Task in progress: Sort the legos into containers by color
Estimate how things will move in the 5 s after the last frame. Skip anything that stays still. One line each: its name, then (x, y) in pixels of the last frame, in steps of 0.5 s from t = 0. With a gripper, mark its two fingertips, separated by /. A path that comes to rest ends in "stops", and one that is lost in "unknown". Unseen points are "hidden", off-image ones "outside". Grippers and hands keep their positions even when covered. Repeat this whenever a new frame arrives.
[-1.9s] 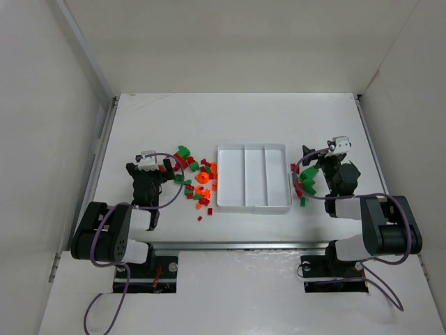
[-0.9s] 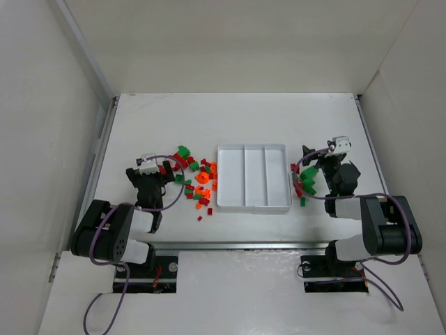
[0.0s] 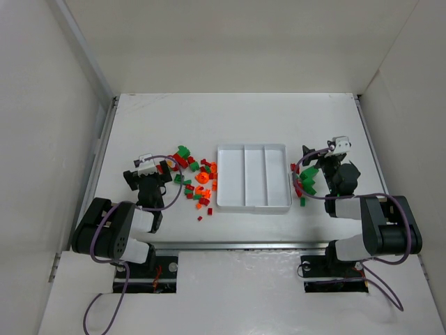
small green lego brick: (311, 191) (311, 191) (311, 191) (311, 191) (311, 191) (313, 193) (314, 194) (316, 195) (321, 174) (307, 153) (278, 134)
square green lego brick: (308, 187) (308, 187) (308, 187) (308, 187) (308, 187) (309, 188) (310, 189) (311, 190) (317, 171) (303, 153) (275, 136)
chunky green lego brick: (309, 182) (309, 182) (309, 182) (309, 182) (309, 182) (310, 183) (311, 184) (311, 185) (314, 167) (300, 152) (271, 139)
long green lego brick: (308, 175) (308, 175) (308, 175) (308, 175) (308, 175) (309, 176) (309, 177) (310, 179) (313, 162) (298, 150) (270, 140)
flat green lego plate: (309, 172) (309, 172) (309, 172) (309, 172) (309, 172) (309, 173) (309, 174) (309, 176) (310, 160) hidden hidden
robot's left gripper: (136, 170)/(160, 164) (135, 170)/(160, 164) (137, 171)/(161, 164) (153, 121)/(183, 130) (169, 121)/(194, 137) (172, 125)/(197, 141) (173, 136)/(197, 153) (173, 137)/(197, 154) (174, 138)/(198, 155) (193, 127)/(215, 146) (216, 119)/(236, 139)
robot's right gripper: (303, 144)/(326, 140) (303, 144)/(326, 140) (303, 144)/(326, 140) (304, 144)/(327, 140) (328, 108)/(357, 110) (326, 123)/(353, 128) (304, 158)/(322, 171) (306, 172)/(318, 182) (309, 162)/(316, 166) (265, 120)/(273, 117) (229, 112)/(235, 109)

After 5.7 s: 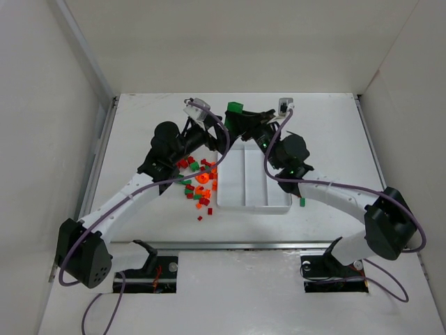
small green lego brick: (236, 107) (234, 108) (232, 114) (232, 125) (233, 131) (234, 138) (234, 138) hidden hidden hidden hidden
square green lego brick: (233, 112) (232, 113) (230, 119) (228, 130) (228, 136) (228, 142) stops
chunky green lego brick: (231, 121) (231, 121) hidden (225, 135) (223, 141) (222, 146) (222, 147) hidden hidden hidden hidden
long green lego brick: (231, 127) hidden (231, 135) (226, 140) hidden hidden hidden hidden hidden hidden hidden
robot's left gripper: (223, 118)/(240, 132) (228, 121)/(237, 128) (224, 122)/(231, 127) (224, 136)/(229, 143) (224, 141)/(228, 149) (222, 143)/(227, 151) (221, 143)/(225, 151) (223, 138)/(230, 155) (222, 139)/(230, 157) (221, 144)/(227, 156) (220, 144)/(225, 154)
robot's right gripper: (227, 110)/(233, 109) (225, 111)/(231, 110) (222, 113)/(238, 109) (241, 113)/(256, 104) (235, 138)/(241, 126) (233, 143)/(235, 137) (231, 142)/(233, 138) (223, 151)/(225, 146) (223, 150)/(225, 146) stops

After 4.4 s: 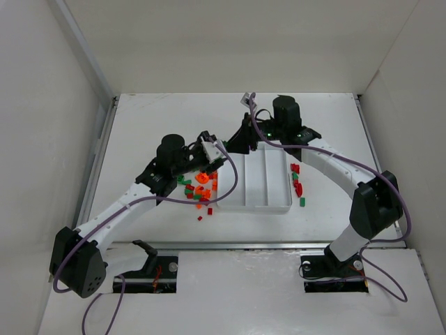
small green lego brick: hidden hidden (254, 135) (272, 152) (273, 166) stops
square green lego brick: (225, 144) (225, 144) hidden hidden hidden hidden hidden hidden hidden hidden (271, 136)
robot's left gripper: (220, 143)/(227, 157) (221, 145)/(226, 154) (215, 154)/(220, 163) (215, 154)/(220, 162) (218, 155)/(222, 164) (222, 151)/(226, 161) (225, 149)/(228, 158) (224, 146)/(229, 158) (219, 144)/(226, 164) (220, 148)/(223, 157) (219, 151)/(222, 159)
robot's right gripper: (223, 150)/(225, 145) (224, 148)/(226, 144) (257, 125)/(262, 124) (272, 152)/(279, 154) (263, 151)/(278, 152) (222, 152)/(228, 144) (220, 154)/(225, 148) (219, 153)/(222, 151) (219, 153)/(222, 150) (220, 152)/(223, 149) (268, 134)/(273, 134)

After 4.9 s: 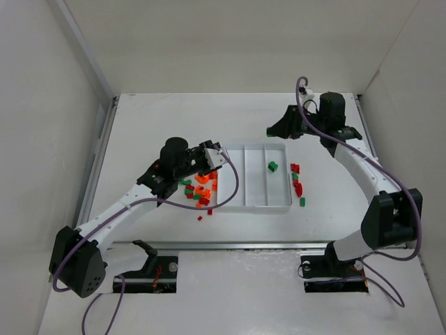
square green lego brick: (270, 132) (276, 155) (272, 152) stops
chunky green lego brick: hidden hidden hidden hidden hidden hidden hidden hidden hidden (258, 138) (277, 166)
robot's left gripper: (219, 150)/(222, 159) (219, 151)/(222, 159) (219, 150)/(222, 159) (222, 148)/(226, 157) (223, 145)/(226, 154) (220, 139)/(228, 160) (216, 144)/(223, 163) (217, 149)/(221, 158) (221, 150)/(224, 159) (215, 155)/(218, 163) (215, 153)/(218, 161)
robot's right gripper: (266, 131)/(271, 131) (271, 154)/(278, 155) (263, 148)/(276, 149) (219, 145)/(226, 138) (216, 153)/(219, 148) (216, 154)/(217, 151) (216, 154)/(217, 151) (216, 154)/(218, 152) (223, 154)/(225, 152) (255, 140)/(260, 139) (271, 167)/(283, 167)

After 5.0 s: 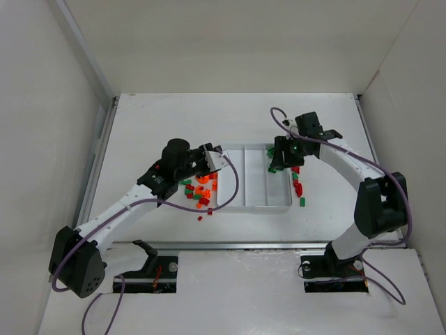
chunky green lego brick: (278, 167) (284, 195) stops
robot's left gripper: (215, 153)/(218, 161) (222, 153)/(225, 161) (238, 147)/(240, 156) (241, 150)/(242, 159) (240, 145)/(242, 164) (235, 147)/(237, 168) (232, 153)/(233, 171) (233, 151)/(234, 170) (234, 154)/(235, 163) stops
robot's right gripper: (271, 167)/(283, 167) (262, 162)/(279, 153) (243, 168)/(251, 144) (236, 163)/(240, 140) (234, 163)/(236, 148) stops

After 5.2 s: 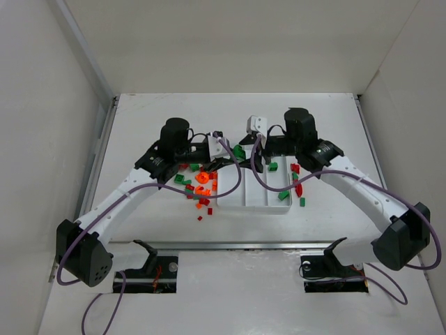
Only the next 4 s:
long green lego brick: (240, 153) (239, 151) (239, 151) (244, 149) (258, 150) (272, 165) (275, 175) (276, 180) (276, 180)
flat green lego plate: (236, 154) (235, 154) (234, 153) (234, 156) (230, 159) (227, 158) (227, 157) (230, 153) (235, 156)
robot's left gripper: (234, 152)/(235, 161) (233, 152)/(234, 161) (232, 151)/(234, 160) (231, 154)/(233, 163) (228, 157)/(230, 165) (224, 154)/(227, 162) (223, 156)/(226, 164) (225, 152)/(227, 161) (234, 153)/(235, 162)
robot's right gripper: (236, 164)/(238, 144) (235, 160)/(237, 141) (232, 156)/(233, 146) (239, 155)/(240, 146) (256, 146)/(260, 138) (265, 161)/(271, 160) (265, 164)/(284, 160) (240, 148)/(252, 137) (229, 153)/(237, 145)

